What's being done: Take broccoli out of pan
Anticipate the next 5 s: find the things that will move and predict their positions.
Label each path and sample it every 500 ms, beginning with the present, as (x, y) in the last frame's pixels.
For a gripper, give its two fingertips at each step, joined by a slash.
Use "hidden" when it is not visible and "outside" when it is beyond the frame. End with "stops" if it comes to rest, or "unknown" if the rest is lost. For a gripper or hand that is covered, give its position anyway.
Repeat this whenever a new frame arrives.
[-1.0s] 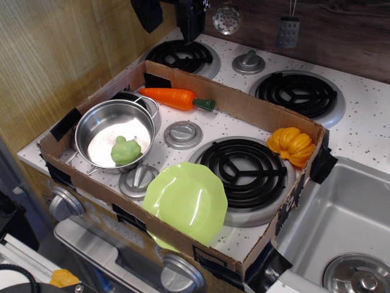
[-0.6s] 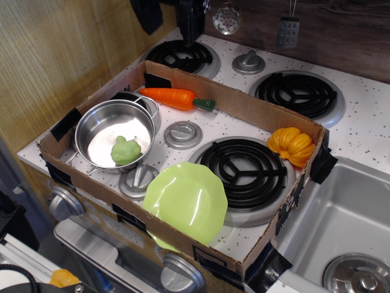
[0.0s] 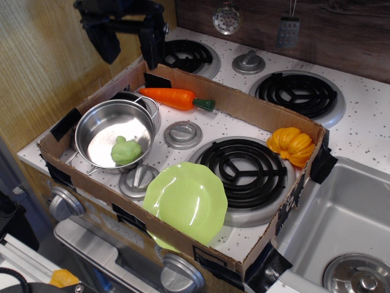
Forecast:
green toy broccoli: (126, 151) (126, 151) (126, 151) (125, 151) (125, 151) (118, 156) (111, 157) (117, 125) (123, 72) (181, 67) (215, 108)
black robot gripper: (110, 63)/(153, 70) (102, 92)/(146, 99) (94, 115)/(140, 121) (97, 136)/(143, 139) (97, 150)/(143, 151) (94, 154)/(136, 154) (96, 162)/(130, 161) (101, 129)/(137, 131) (106, 76)/(145, 83) (163, 71)/(202, 74) (200, 111)/(235, 114)

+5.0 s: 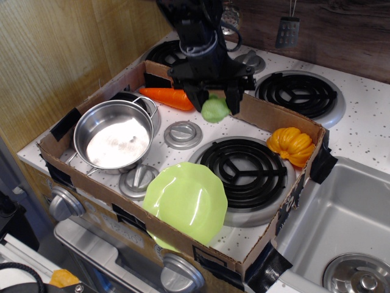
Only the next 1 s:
green toy broccoli: (215, 108) (220, 115) (213, 120)
black robot gripper: (200, 111)/(235, 114) (202, 115)/(241, 120) (199, 115)/(241, 123)

